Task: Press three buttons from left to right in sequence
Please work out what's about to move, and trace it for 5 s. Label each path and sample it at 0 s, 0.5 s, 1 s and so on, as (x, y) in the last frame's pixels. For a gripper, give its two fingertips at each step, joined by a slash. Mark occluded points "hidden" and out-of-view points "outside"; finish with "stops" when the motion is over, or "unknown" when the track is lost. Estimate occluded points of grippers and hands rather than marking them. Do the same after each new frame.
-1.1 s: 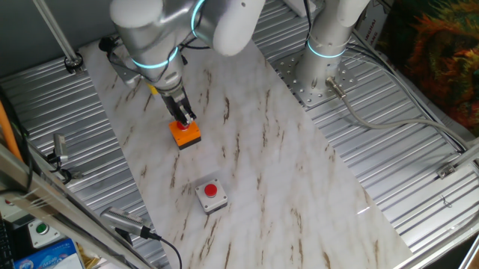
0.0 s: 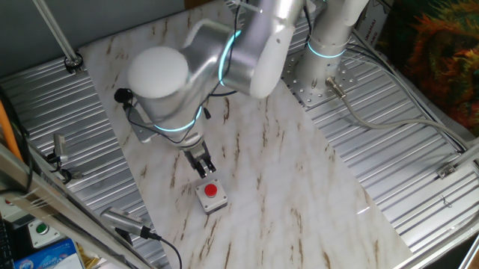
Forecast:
gripper: (205, 169)/(205, 169) (210, 184)/(210, 184) (211, 185)/(211, 185) (212, 186)/(212, 186) stops

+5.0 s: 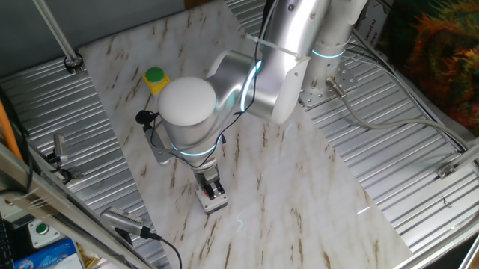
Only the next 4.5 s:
gripper: (212, 189)/(212, 189) (212, 190)/(212, 190) (212, 190)/(212, 190) (213, 187)/(213, 187) (214, 187)/(214, 187) (207, 168)/(207, 168) (196, 146)/(196, 146) (192, 143)/(192, 143) stops

